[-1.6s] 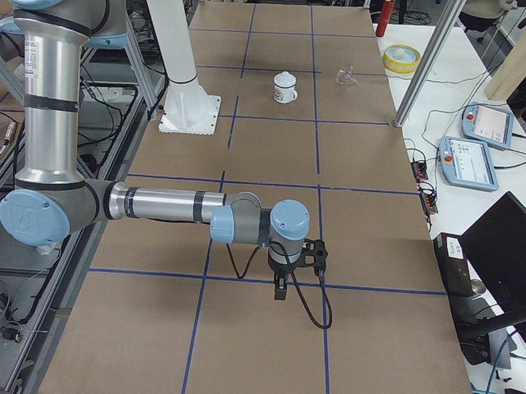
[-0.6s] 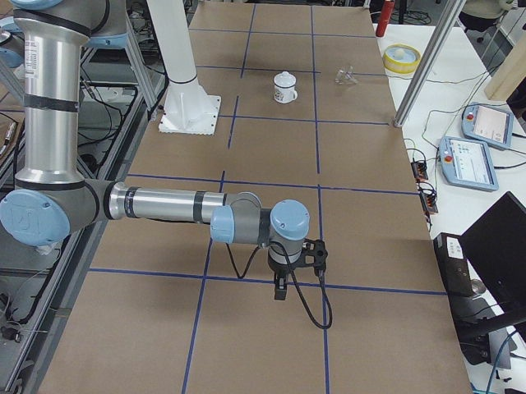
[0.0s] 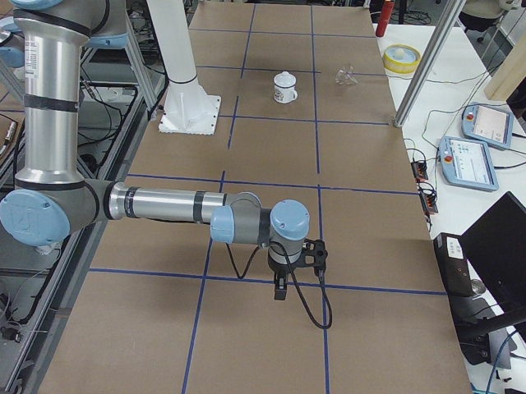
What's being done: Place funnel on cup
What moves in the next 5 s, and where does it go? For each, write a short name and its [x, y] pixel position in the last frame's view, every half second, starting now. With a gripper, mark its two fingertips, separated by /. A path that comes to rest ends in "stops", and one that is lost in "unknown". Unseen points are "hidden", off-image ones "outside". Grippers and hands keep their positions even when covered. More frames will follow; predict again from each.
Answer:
white cup lid: [284, 79] [284, 79] [284, 79] [284, 79] [284, 79] [284, 79] [284, 79] [284, 79] [284, 79] [284, 68] [284, 53]
robot's left gripper: outside outside [313, 10]/[312, 14] [298, 43]/[301, 50] [286, 64]/[291, 74] [283, 69]/[287, 79] [282, 71]/[286, 81] [281, 73]/[284, 82] [281, 76]/[283, 82] [284, 69]/[285, 72] [280, 50]/[280, 53]

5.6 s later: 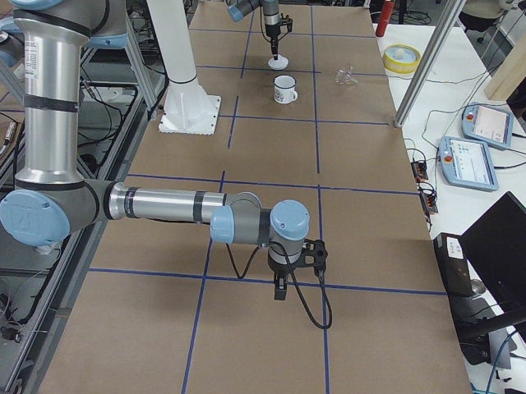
white cup lid: [278, 62] [276, 70] [276, 72] stops
robot's left gripper: [275, 60]/[274, 63] [273, 67]/[272, 70] [272, 70]/[272, 73] [273, 70]/[273, 75] [286, 53]/[288, 60] [307, 52]/[317, 51] [330, 65]/[344, 58] [337, 69]/[349, 62] [341, 72]/[352, 65] [346, 71]/[350, 68] [347, 70]/[348, 69]

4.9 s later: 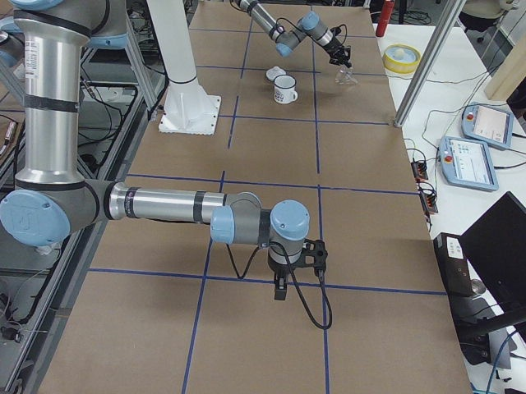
clear glass funnel: [345, 76] [345, 76] [345, 76] [345, 74] [345, 62] [336, 57] [314, 60] [291, 63] [282, 67] [283, 72] [284, 77]
robot's left gripper: [347, 70]/[348, 69] [347, 70]/[350, 68] [346, 70]/[351, 68] [348, 70]/[350, 69] [352, 62]/[353, 62] [338, 43]/[338, 43] [305, 41]/[306, 41] [285, 63]/[285, 64] [285, 75]/[285, 75] [286, 81]/[286, 82] [286, 82]/[286, 83]

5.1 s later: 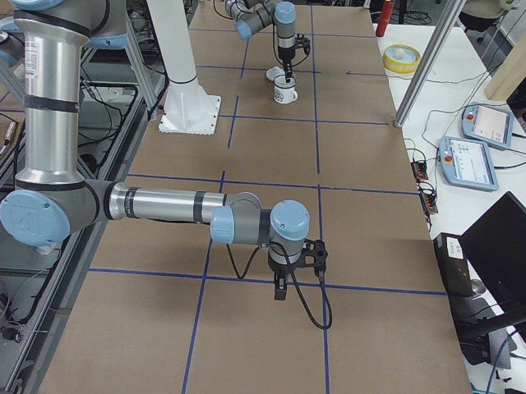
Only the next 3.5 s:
robot's left gripper: [286, 82]/[286, 85] [287, 67]/[289, 76] [308, 25]/[305, 34] outside/[305, 4] outside/[288, 4] outside stops

